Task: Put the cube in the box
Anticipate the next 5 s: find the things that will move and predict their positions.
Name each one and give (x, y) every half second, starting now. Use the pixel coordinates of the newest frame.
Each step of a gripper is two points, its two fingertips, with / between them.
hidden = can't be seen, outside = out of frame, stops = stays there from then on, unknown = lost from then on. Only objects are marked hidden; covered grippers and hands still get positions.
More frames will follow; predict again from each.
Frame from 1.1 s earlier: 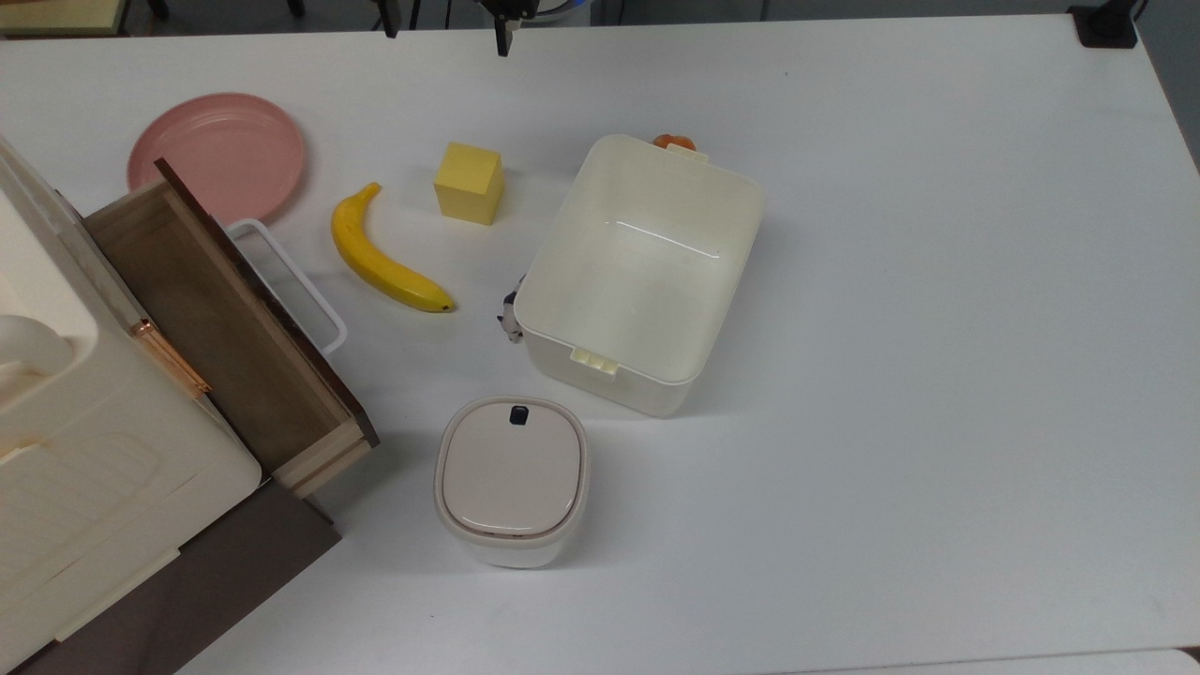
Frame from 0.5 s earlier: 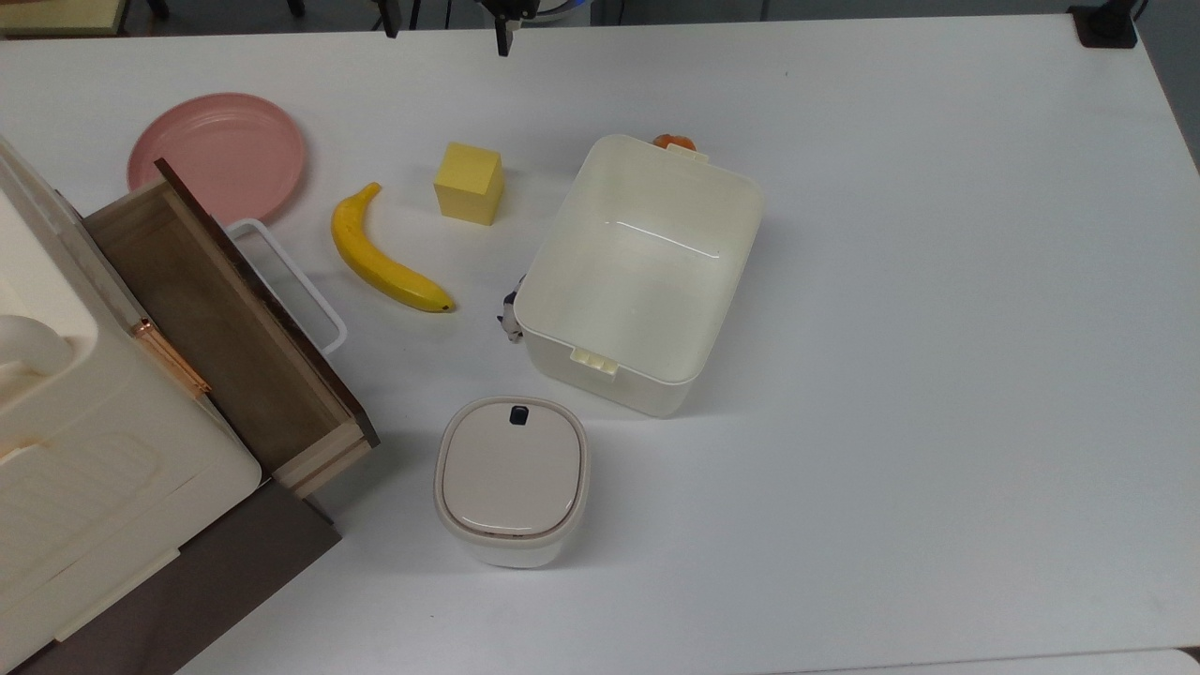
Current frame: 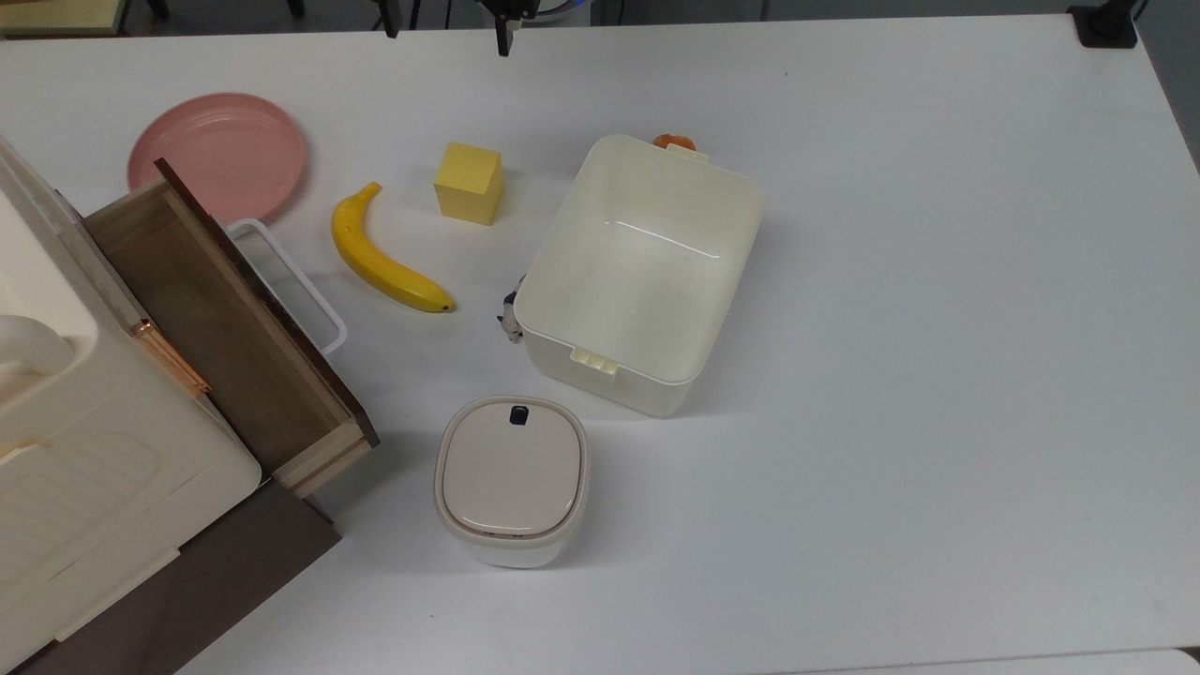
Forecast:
gripper: (399, 31)/(500, 47) (410, 38)/(511, 54) (410, 67)/(505, 83) (411, 81)/(502, 97) (391, 102)/(475, 122) (405, 138)/(486, 156) (415, 155)/(493, 171) (423, 157)/(500, 172) (430, 161)/(505, 175) (436, 165)/(503, 177) (451, 172)/(494, 179)

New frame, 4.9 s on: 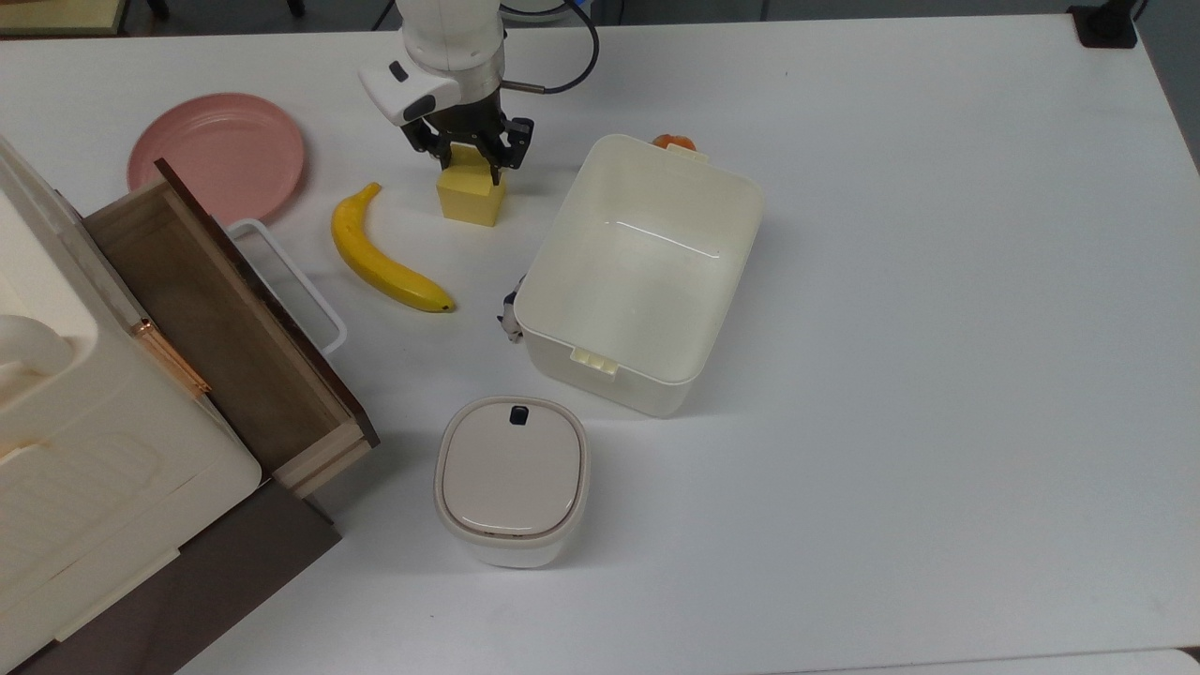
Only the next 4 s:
yellow cube: (472, 186) (466, 183) (467, 168) (531, 170) (602, 247) (599, 328) stops
gripper: (451, 171)/(494, 179) (449, 172)/(492, 180) (424, 145)/(474, 154) (508, 149)/(565, 152) (578, 184)/(662, 180) (573, 173)/(666, 168) (483, 49)/(585, 59) (426, 30)/(527, 42) (440, 59)/(540, 70)

